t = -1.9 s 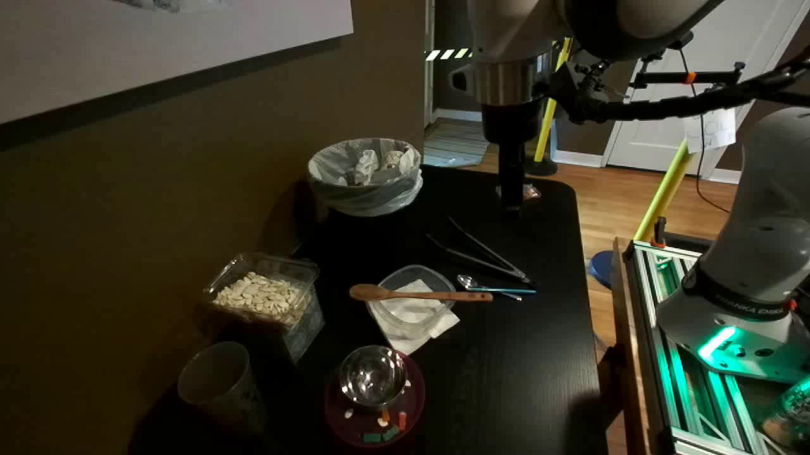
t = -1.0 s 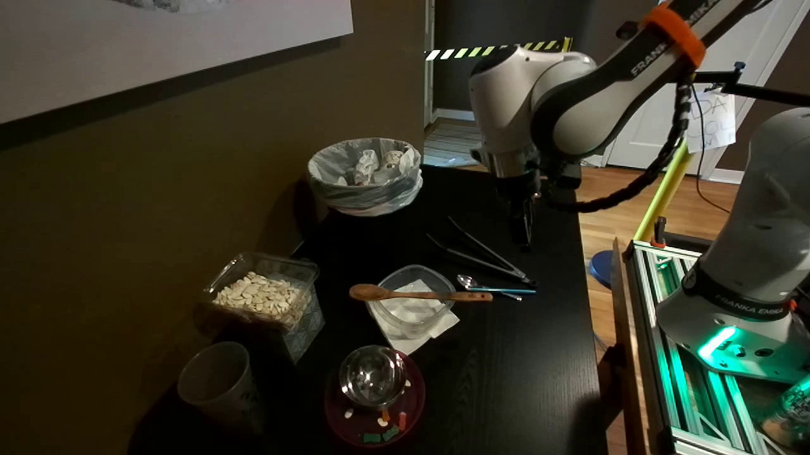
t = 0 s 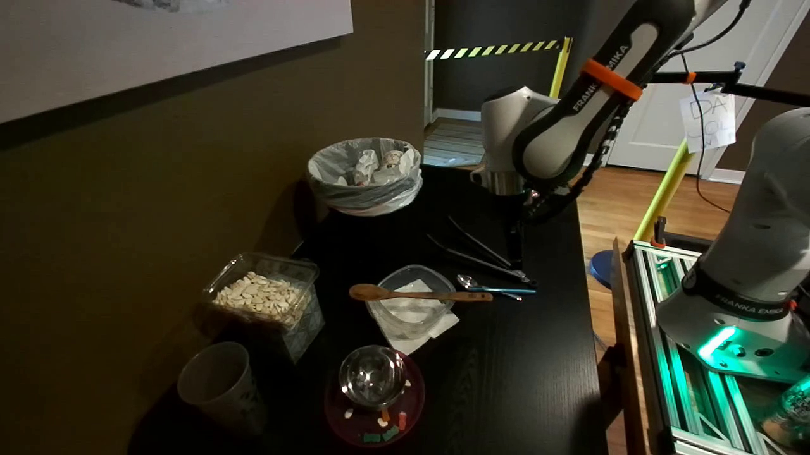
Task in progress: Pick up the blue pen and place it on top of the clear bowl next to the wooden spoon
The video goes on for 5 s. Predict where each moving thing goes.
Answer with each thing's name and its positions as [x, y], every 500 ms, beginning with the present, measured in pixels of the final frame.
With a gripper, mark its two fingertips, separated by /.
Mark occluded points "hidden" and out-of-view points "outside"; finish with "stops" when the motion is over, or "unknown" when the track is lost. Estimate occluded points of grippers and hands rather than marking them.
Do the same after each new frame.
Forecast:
blue pen: [500, 289] [500, 289] [500, 289] [500, 289] [499, 290] [496, 285] [491, 269] [469, 265] [477, 271] [476, 276] [461, 278]
gripper: [516, 245]/[517, 268] [517, 262]/[522, 283] [496, 268]/[500, 289] [490, 278]/[492, 293] [490, 288]/[491, 292] [486, 288]/[487, 291] [480, 266]/[481, 269] [459, 262]/[459, 265] [466, 270]/[467, 273] [462, 275]/[463, 277] [445, 277]/[446, 280]

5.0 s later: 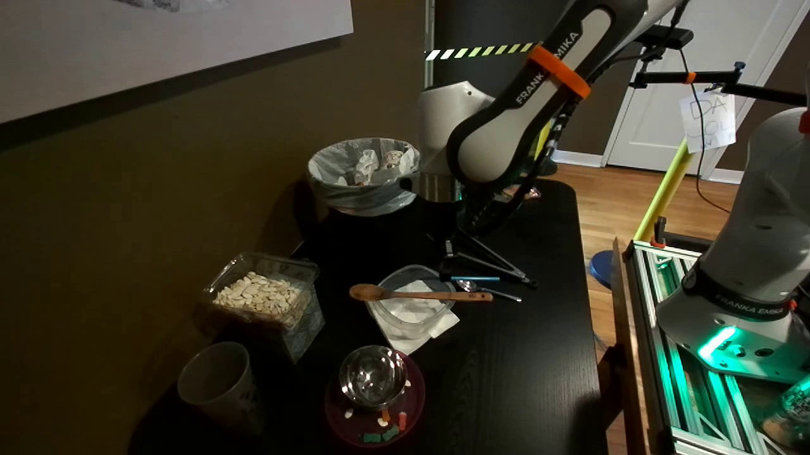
blue pen: [461, 278] [436, 280] [427, 279] [418, 278] [417, 283] [417, 283] [419, 276] [421, 270] [418, 268] stops
gripper: [445, 277]/[446, 280] [423, 278]/[423, 280] [417, 276]/[417, 278] [408, 276]/[408, 278] [407, 282]/[407, 284] [405, 280]/[405, 282] [406, 266]/[406, 268] [411, 265]/[411, 267] [408, 266]/[408, 268] [404, 264]/[403, 271] [405, 256]/[403, 277]

